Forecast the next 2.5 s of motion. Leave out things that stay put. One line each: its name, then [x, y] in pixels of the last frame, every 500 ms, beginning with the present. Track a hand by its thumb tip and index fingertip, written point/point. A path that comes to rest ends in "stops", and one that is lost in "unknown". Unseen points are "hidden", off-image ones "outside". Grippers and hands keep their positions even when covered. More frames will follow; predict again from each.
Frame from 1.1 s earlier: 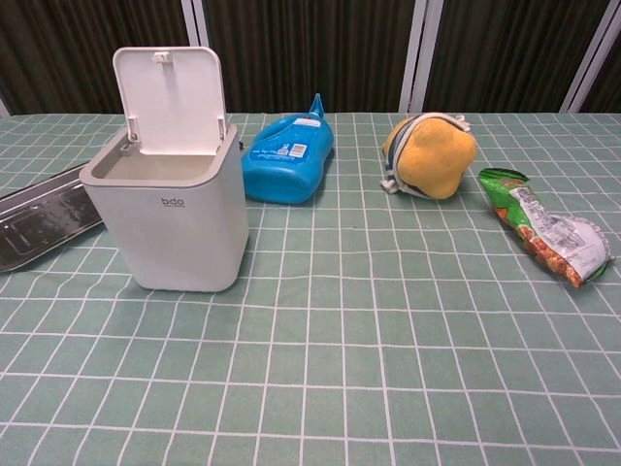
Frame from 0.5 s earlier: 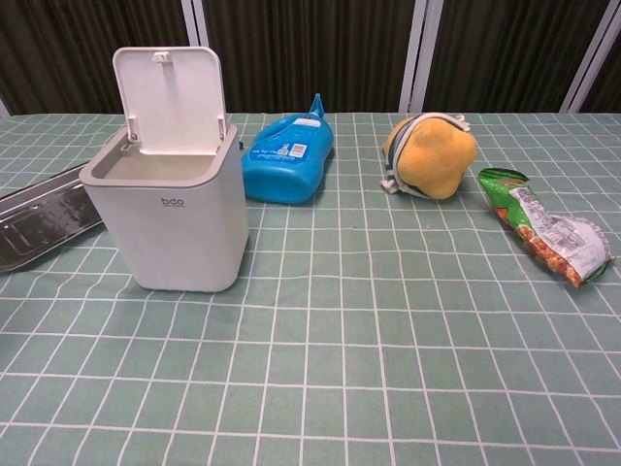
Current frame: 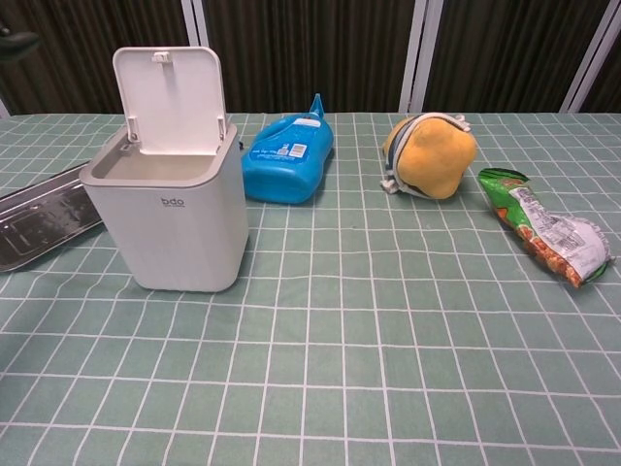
small white trash bin with hinged lid: [169, 179] [169, 179] [169, 180] [167, 192] [171, 202] [177, 200]
left robot hand: [38, 39]/[49, 0] [150, 74]/[179, 41] [160, 90]/[180, 48] [116, 139]/[157, 105] [98, 187]/[158, 149] [103, 177]/[166, 121]

